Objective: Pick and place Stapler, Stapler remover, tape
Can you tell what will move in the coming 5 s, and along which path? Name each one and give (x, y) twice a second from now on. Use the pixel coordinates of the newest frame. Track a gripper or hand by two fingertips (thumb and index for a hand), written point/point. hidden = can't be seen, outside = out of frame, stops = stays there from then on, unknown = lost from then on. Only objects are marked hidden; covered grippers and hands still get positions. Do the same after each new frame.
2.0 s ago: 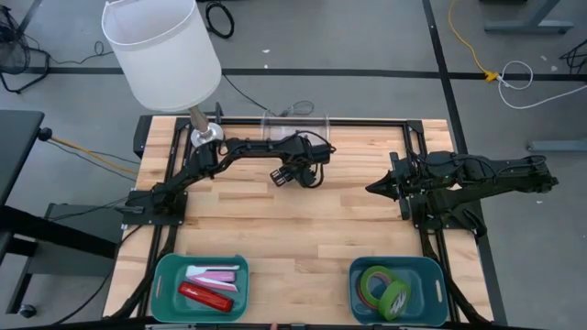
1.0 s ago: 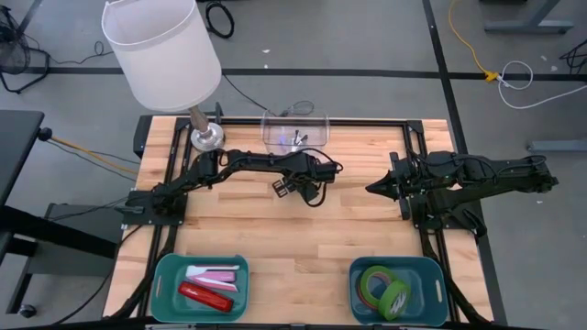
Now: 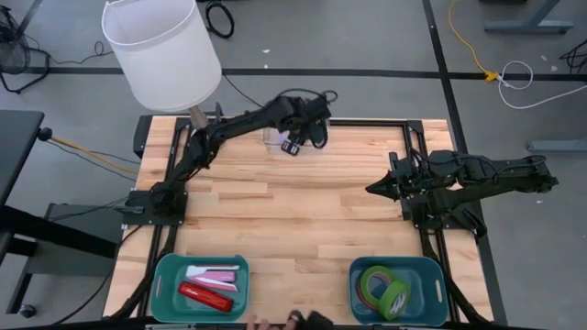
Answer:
human hand: (295, 328)/(294, 316) (273, 321)/(271, 295) (269, 326)/(261, 308) (268, 327)/(258, 311) (267, 327)/(256, 312) (265, 327)/(254, 309) (266, 328)/(254, 314) outside outside outside outside
robot's left gripper: (309, 127)/(305, 136) (295, 112)/(295, 121) (291, 111)/(296, 119) (287, 117)/(293, 123) (285, 120)/(291, 126) (282, 119)/(292, 129) (286, 126)/(294, 134) (296, 138)/(299, 142) (307, 155)/(307, 155) (322, 166)/(322, 167) (314, 178)/(314, 178)

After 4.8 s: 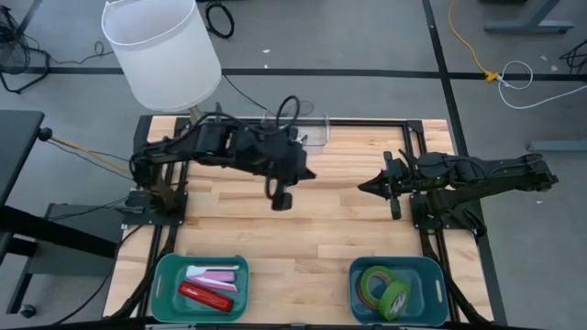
robot's left gripper: (315, 174)/(315, 174) (314, 187)/(314, 187) (283, 180)/(283, 180) (253, 182)/(253, 182) (230, 182)/(230, 182) (236, 190)/(236, 190) (231, 189)/(231, 189) (227, 186)/(227, 186) stops

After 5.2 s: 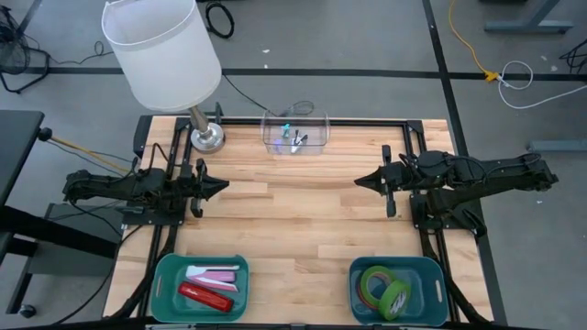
robot's right gripper: (354, 183)/(354, 182) (348, 189)/(348, 189) (354, 196)/(354, 196) (358, 198)/(358, 198) (360, 200)/(360, 200) (363, 199)/(363, 199) (367, 198)/(367, 198) stops

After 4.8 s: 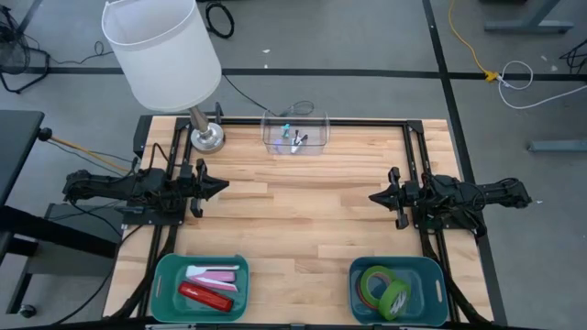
robot's left gripper: (228, 183)/(228, 184) (228, 183)/(228, 184) (228, 183)/(228, 184) (229, 179)/(229, 180) (225, 177)/(225, 178) (219, 174)/(218, 176) (218, 174)/(218, 176) (218, 174)/(218, 176) (215, 174)/(214, 175) (215, 174)/(215, 175) (228, 185)/(228, 186)

